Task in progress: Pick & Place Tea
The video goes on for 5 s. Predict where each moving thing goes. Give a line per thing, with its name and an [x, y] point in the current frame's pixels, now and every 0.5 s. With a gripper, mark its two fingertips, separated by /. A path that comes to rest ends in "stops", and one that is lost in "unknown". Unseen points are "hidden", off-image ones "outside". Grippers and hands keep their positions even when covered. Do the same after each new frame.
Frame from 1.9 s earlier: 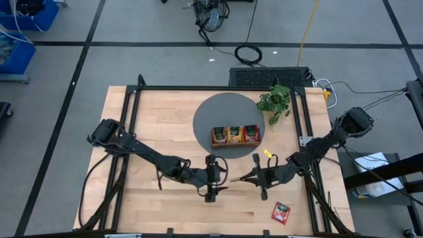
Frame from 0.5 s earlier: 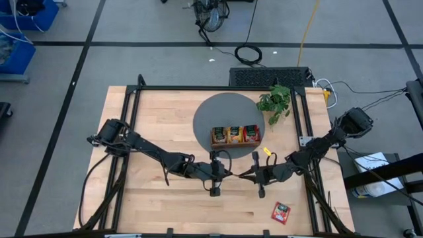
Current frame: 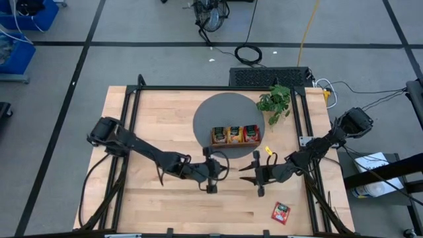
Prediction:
dark brown tea packet: [225, 170] [214, 154] [216, 139] [218, 136] stops
robot's left gripper: [228, 169]/[228, 169] [216, 153]/[216, 153] [216, 141]/[216, 142] [214, 136]/[214, 136] [217, 138]/[217, 138] [216, 138]/[216, 138] [217, 141]/[217, 141] [217, 137]/[218, 143] [218, 150]/[218, 157] [222, 148]/[222, 149] [218, 135]/[218, 135]
robot's right gripper: [239, 177]/[238, 172] [239, 177]/[238, 171] [239, 174]/[239, 174] [240, 173]/[240, 173] [239, 171]/[239, 171] [240, 171]/[240, 171] [239, 171]/[239, 171] [239, 171]/[239, 171] [240, 171]/[240, 171] stops

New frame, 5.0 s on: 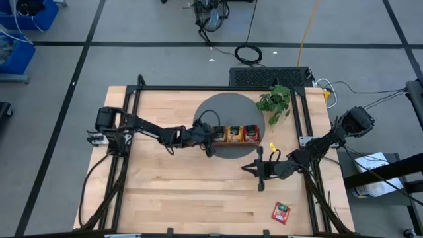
red tea packet: [281, 213] [281, 213] [281, 213] [281, 213] [271, 204] [261, 197] [256, 192] [252, 189] [249, 188] stops
robot's left gripper: [218, 135]/[218, 135] [221, 162]/[221, 162] [221, 194]/[220, 195] [222, 193]/[221, 194] [223, 188]/[223, 189] [221, 194]/[221, 195] [222, 194]/[222, 195] [223, 192]/[223, 193] [224, 186]/[224, 187] [224, 184]/[224, 185] [230, 186]/[230, 188]
robot's right gripper: [240, 168]/[240, 167] [240, 169]/[240, 169] [258, 192]/[258, 192] [283, 220]/[283, 220] [280, 210]/[280, 210] [261, 193]/[261, 193] [248, 193]/[248, 193] [269, 194]/[269, 194] [263, 192]/[263, 192] [253, 179]/[253, 179] [254, 183]/[254, 183]

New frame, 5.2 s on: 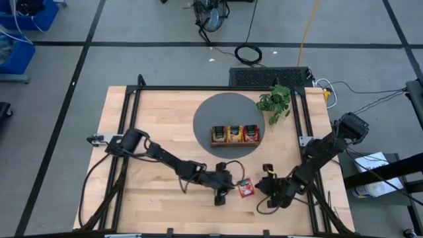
red tea packet: [246, 188] [246, 188] [247, 184] [247, 185] [247, 186] [247, 186] [247, 186] [247, 189] [234, 196] [238, 188] [240, 186]
robot's left gripper: [235, 186]/[235, 188] [236, 180]/[236, 183] [237, 175]/[238, 184] [238, 170]/[241, 179] [237, 171]/[240, 180] [241, 175]/[244, 185] [245, 178]/[247, 187] [247, 187]/[247, 188] [239, 196]/[239, 196] [238, 188]/[238, 189] [240, 185]/[240, 185]
robot's right gripper: [254, 186]/[254, 186] [253, 196]/[253, 196] [252, 196]/[252, 196] [250, 197]/[250, 197] [251, 197]/[251, 197] [253, 195]/[253, 195] [253, 195]/[253, 195] [252, 198]/[252, 198] [256, 205]/[256, 204] [251, 191]/[251, 186] [248, 188]/[248, 180]

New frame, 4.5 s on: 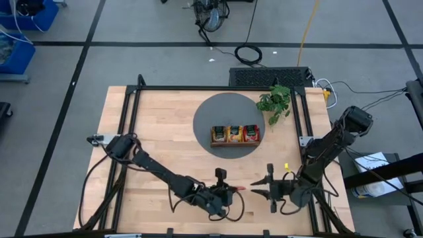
red tea packet: [238, 188] [240, 186] [243, 184] [245, 183] [245, 183] [246, 183] [249, 181] [251, 180] [251, 179] [251, 175] [252, 160]
robot's left gripper: [238, 188]/[238, 189] [240, 185]/[240, 185] [242, 183]/[242, 183] [243, 183]/[243, 183] [235, 178]/[235, 185] [212, 166]/[212, 167] [200, 162]/[200, 163] [183, 151]/[183, 152] [185, 149]/[185, 151] stops
robot's right gripper: [251, 191]/[251, 186] [248, 188]/[248, 180] [245, 185]/[245, 179] [245, 183]/[245, 183] [246, 182]/[246, 182] [247, 182]/[247, 182] [250, 180]/[250, 180] [254, 179]/[254, 179] [254, 178]/[254, 178] [254, 178]/[254, 178] [257, 149]/[257, 149]

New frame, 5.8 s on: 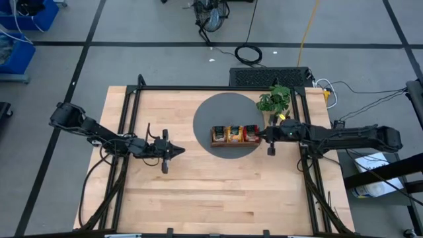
robot's left gripper: [186, 151]/[186, 151] [186, 150]/[186, 152] [186, 150]/[186, 152] [186, 148]/[186, 150] [184, 137]/[184, 138] [158, 130]/[158, 130] [164, 133]/[164, 133] [168, 138]/[168, 138] stops
robot's right gripper: [254, 133]/[254, 133] [255, 133]/[255, 133] [254, 135]/[254, 132] [255, 132]/[256, 128] [265, 132]/[265, 131] [268, 137]/[268, 137] [265, 140]/[265, 140] [264, 139]/[264, 139] [264, 131]/[264, 131] stops

